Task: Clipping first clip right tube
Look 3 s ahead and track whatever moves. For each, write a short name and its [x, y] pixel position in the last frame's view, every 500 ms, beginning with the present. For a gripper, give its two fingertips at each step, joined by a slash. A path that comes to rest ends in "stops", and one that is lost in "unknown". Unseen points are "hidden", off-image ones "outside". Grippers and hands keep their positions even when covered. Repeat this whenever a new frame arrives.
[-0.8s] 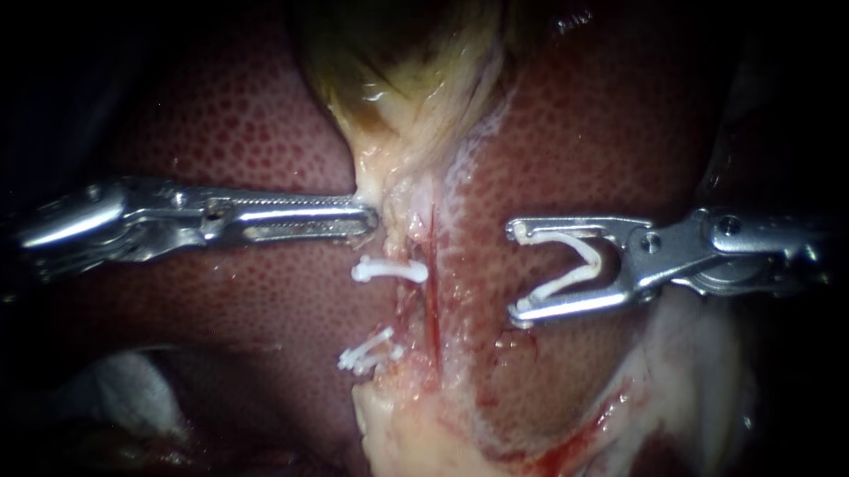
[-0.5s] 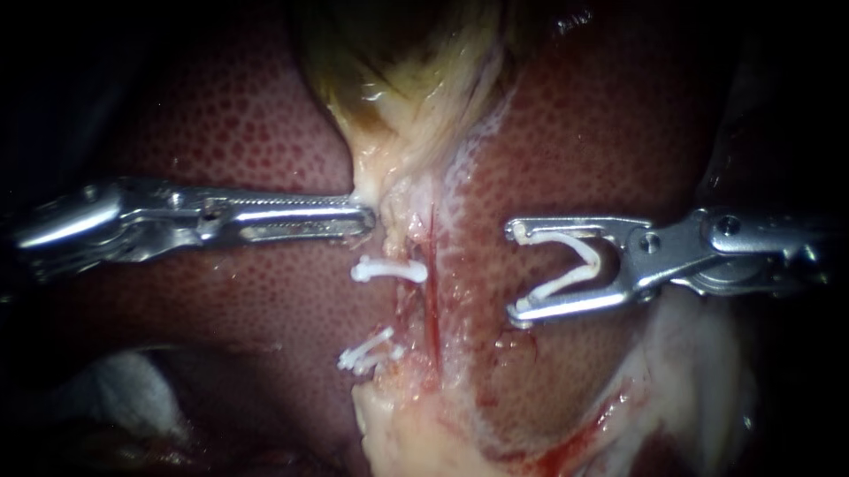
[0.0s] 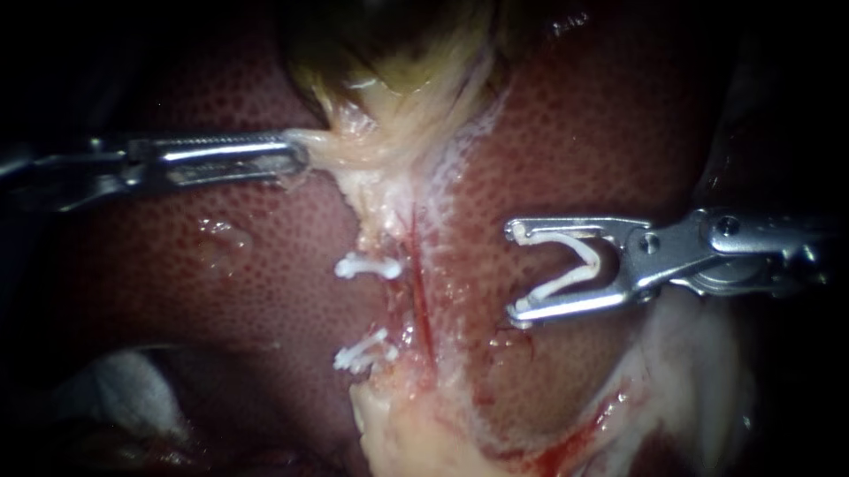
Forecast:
white surgical clip: [560, 268] [560, 268] [509, 295] [458, 322] [426, 345] [416, 355] [415, 348]
left gripper: [306, 147]/[308, 163] [281, 129]/[283, 146] stops
right gripper: [508, 229]/[511, 315] [507, 228]/[509, 313] [465, 260]/[464, 336] [424, 293]/[418, 358] [395, 321]/[387, 382] [384, 338]/[378, 392] [379, 345]/[378, 366]

